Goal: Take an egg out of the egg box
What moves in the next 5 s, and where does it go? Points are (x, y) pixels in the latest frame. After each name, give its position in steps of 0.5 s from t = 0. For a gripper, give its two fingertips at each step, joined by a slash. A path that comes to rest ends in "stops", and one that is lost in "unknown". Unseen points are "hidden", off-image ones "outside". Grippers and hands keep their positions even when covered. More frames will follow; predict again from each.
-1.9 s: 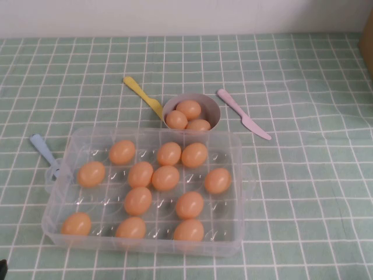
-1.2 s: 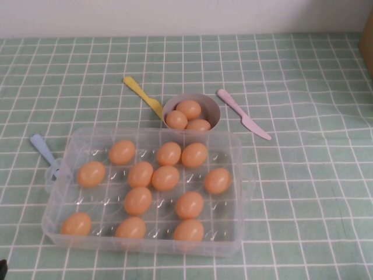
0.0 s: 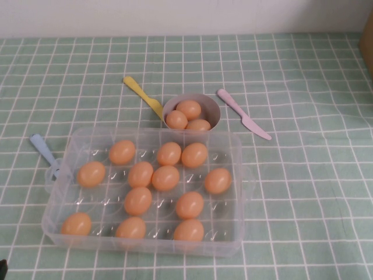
robot's right gripper: outside outside outside (296, 209)/(296, 209) (210, 211)/(210, 211) (203, 196)/(203, 196) (215, 201)/(215, 201) (213, 184)/(210, 173) (218, 192)/(210, 163) (219, 193)/(212, 165) (222, 197)/(214, 170)

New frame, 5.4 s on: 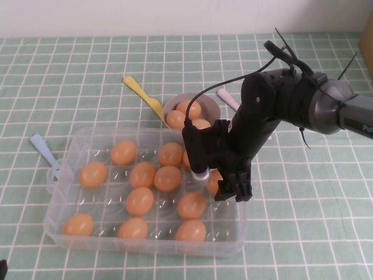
brown egg: (219, 181) (221, 181) (221, 175) (203, 123) hidden hidden hidden (206, 108) stops
robot's right gripper: (220, 195)/(213, 168) (222, 194)/(215, 170) (221, 186)/(215, 167) (194, 129)/(203, 110) (191, 88)/(208, 82) (194, 98)/(210, 93) (195, 109)/(213, 104) (194, 108)/(215, 101) (216, 103)/(227, 97) (275, 138)/(275, 138) (308, 174)/(309, 174)

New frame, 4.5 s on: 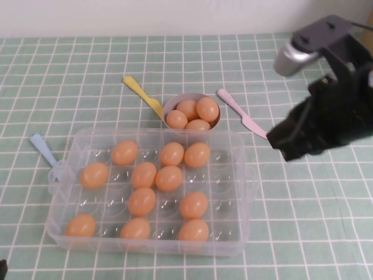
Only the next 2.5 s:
robot's right gripper: (275, 138)/(275, 138) (308, 174)/(309, 174) outside outside outside outside

